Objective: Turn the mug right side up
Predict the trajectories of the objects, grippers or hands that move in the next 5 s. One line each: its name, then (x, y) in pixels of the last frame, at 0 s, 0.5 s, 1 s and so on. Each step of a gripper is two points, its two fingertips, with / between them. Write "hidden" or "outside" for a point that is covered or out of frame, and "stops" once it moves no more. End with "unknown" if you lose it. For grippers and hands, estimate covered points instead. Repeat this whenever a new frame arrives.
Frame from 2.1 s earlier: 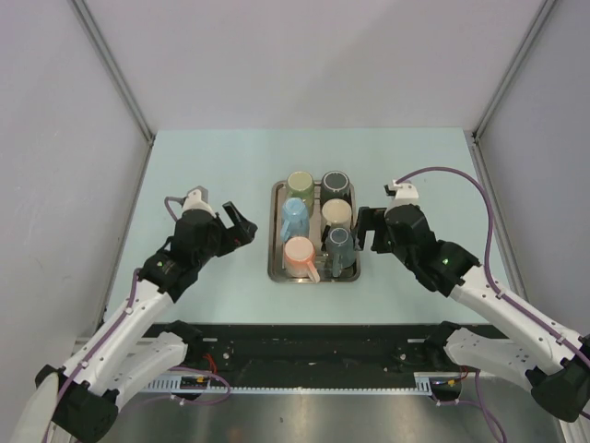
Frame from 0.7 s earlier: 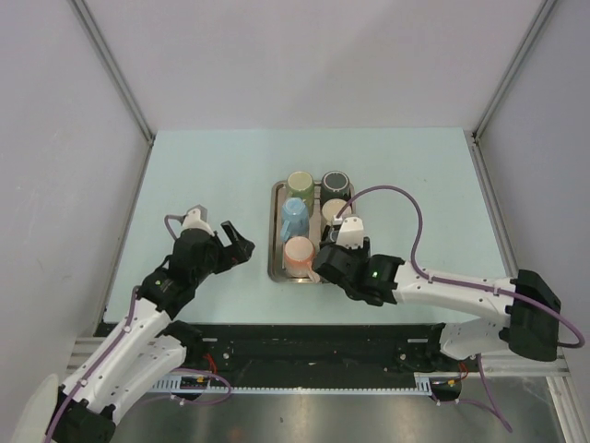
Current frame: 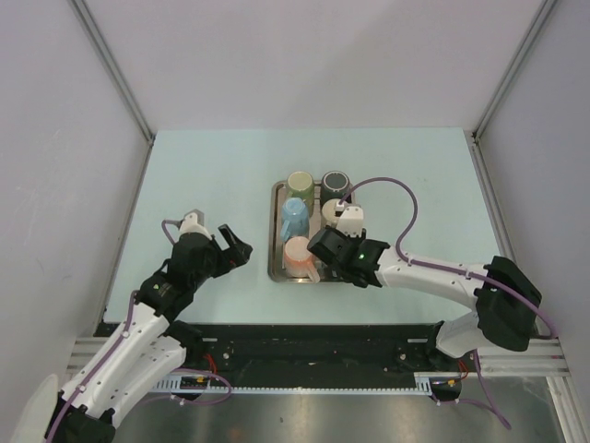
dark grey-blue mug: hidden hidden hidden hidden hidden hidden hidden (330, 215) (317, 202) (312, 197) (306, 200)
robot's left gripper: (223, 259)/(249, 247) (223, 261)/(249, 249) (223, 262)/(249, 251) (223, 263)/(249, 251) (224, 263)/(249, 251) (224, 263)/(249, 251) (224, 262)/(249, 249) (255, 226)/(268, 225) (287, 229)/(289, 236) (301, 235)/(303, 241) (306, 229)/(307, 231)
robot's right gripper: (331, 253)/(349, 254) (330, 256)/(346, 257) (332, 258)/(345, 259) (336, 257)/(344, 258) (338, 258)/(342, 258) (340, 260)/(344, 260) (342, 254)/(347, 253) (329, 228)/(332, 229) (318, 219)/(319, 219) (313, 216)/(314, 216) (309, 220)/(309, 220)

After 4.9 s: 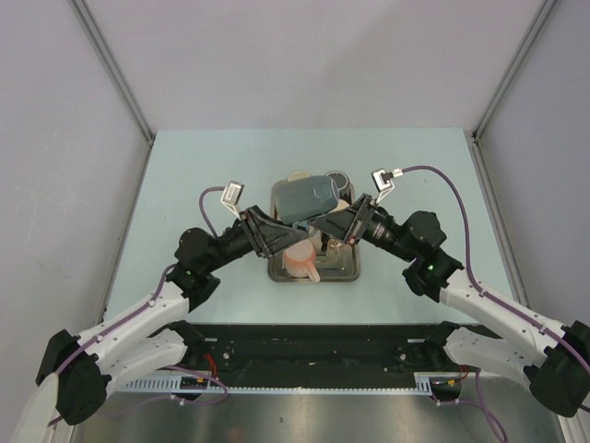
dark grey-blue mug: (306, 200) (307, 197) (309, 195) (310, 195) (312, 204) (286, 188) (242, 160) (232, 158) (233, 167) stops
robot's left gripper: (306, 229)/(307, 232) (310, 228)/(311, 230) (312, 226)/(312, 227) (311, 225)/(311, 225) (310, 231)/(310, 232) (300, 225)/(300, 226) (244, 180)/(247, 179) (230, 176)/(233, 174) (233, 177)/(236, 176) (233, 171)/(237, 170) (231, 178)/(234, 177)
robot's right gripper: (309, 220)/(309, 220) (308, 218)/(309, 218) (309, 216)/(309, 216) (310, 217)/(310, 216) (311, 225)/(313, 225) (311, 229)/(319, 225) (343, 227)/(363, 223) (362, 237)/(389, 235) (364, 234)/(393, 234) stops

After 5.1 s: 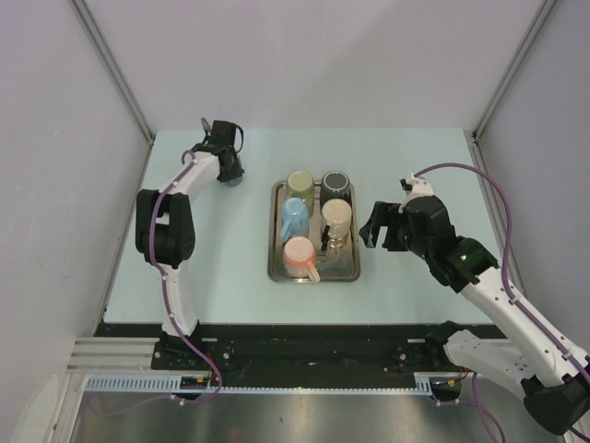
salmon pink mug: (300, 258) (300, 258) (300, 258) (300, 258) (300, 258) (300, 258) (300, 256) (301, 254) (301, 251) (311, 237) (322, 214)
robot's left gripper: (230, 178)/(234, 177) (222, 174)/(234, 170) (198, 176)/(230, 163) (235, 235)/(262, 226) (237, 250)/(260, 245) (235, 250)/(258, 246) (236, 251)/(258, 247) (237, 253)/(259, 250) (238, 254)/(259, 251) (242, 243)/(263, 242) (289, 243)/(296, 248)
robot's right gripper: (362, 231)/(390, 232) (361, 231)/(389, 232) (357, 237)/(386, 235) (318, 268)/(344, 253) (307, 278)/(326, 265) (308, 269)/(321, 260) (307, 269)/(318, 262) (310, 266)/(313, 264) (309, 267)/(312, 265) (319, 250)/(322, 248) (334, 230)/(336, 230)

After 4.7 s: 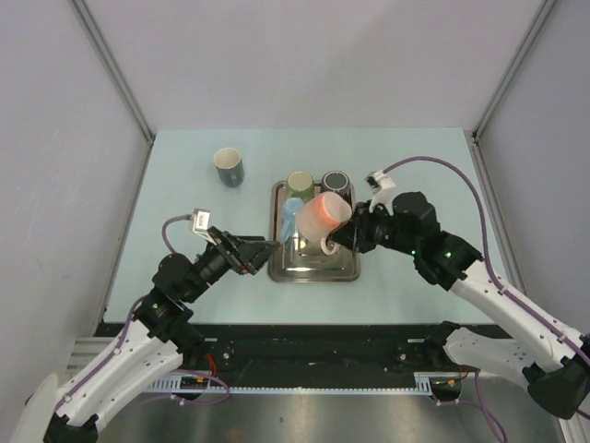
salmon pink mug: (324, 219) (321, 210) (315, 207) (315, 207) (313, 206) (313, 204) (314, 207) (296, 200) (236, 176) (189, 163) (189, 180)
robot's left gripper: (265, 238)/(279, 242) (308, 244)/(311, 254) (319, 236)/(323, 244) (326, 236)/(328, 241) (329, 237)/(331, 240) (328, 239)/(328, 240) (327, 240)/(328, 242) (320, 236)/(321, 237) (262, 206)/(264, 206) (199, 189)/(203, 187) (195, 205)/(199, 203)
robot's right gripper: (331, 234)/(333, 234) (329, 227)/(330, 227) (325, 227)/(326, 226) (324, 229)/(324, 228) (322, 228)/(323, 227) (320, 228)/(321, 226) (321, 231)/(321, 230) (317, 239)/(323, 232) (345, 239)/(357, 229) (362, 244)/(386, 242) (368, 244)/(395, 242)

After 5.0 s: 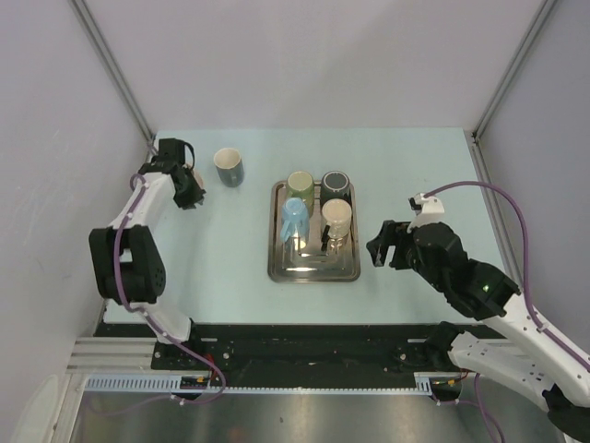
salmon pink mug: (189, 182) (190, 176) (191, 175) (194, 174) (198, 172) (198, 172) hidden (198, 172) stops
robot's left gripper: (196, 205)/(199, 203) (196, 196)/(199, 194) (197, 197)/(200, 195) (202, 195)/(205, 194) (201, 194)/(209, 191) (190, 195)/(204, 190) (223, 194)/(257, 189) (264, 217)/(291, 220) (275, 228)/(293, 232) (282, 219)/(294, 222) (281, 223)/(292, 227)
robot's right gripper: (369, 244)/(395, 242) (368, 241)/(396, 240) (367, 240)/(394, 240) (365, 239)/(392, 239) (366, 240)/(392, 239) (366, 240)/(393, 240) (361, 244)/(389, 241) (354, 246)/(381, 243) (355, 247)/(382, 244) (359, 248)/(386, 245) (360, 248)/(387, 246)

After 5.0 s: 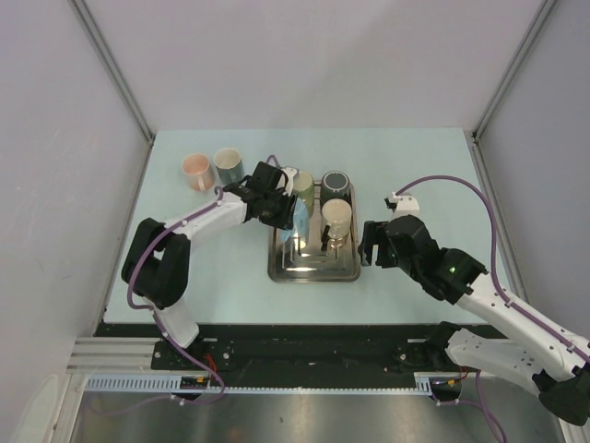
light blue mug: (294, 219) (294, 219) (294, 219) (292, 218) (288, 222) (288, 222) (303, 211) (306, 206) (308, 204) (310, 203) (315, 206)
robot's left gripper: (281, 224)/(292, 227) (281, 226)/(291, 229) (283, 227)/(290, 229) (285, 228)/(289, 229) (282, 230)/(285, 232) (280, 232)/(284, 233) (295, 224)/(298, 224) (303, 220)/(304, 220) (304, 216)/(304, 217) (309, 221)/(308, 222) (314, 227)/(313, 227)
robot's right gripper: (360, 248)/(387, 246) (360, 249)/(387, 246) (362, 251)/(389, 248) (363, 251)/(390, 249) (363, 252)/(390, 249) (363, 252)/(389, 249) (358, 248)/(384, 246) (348, 248)/(364, 244) (324, 243)/(332, 239) (316, 236)/(322, 232) (314, 235)/(318, 232)

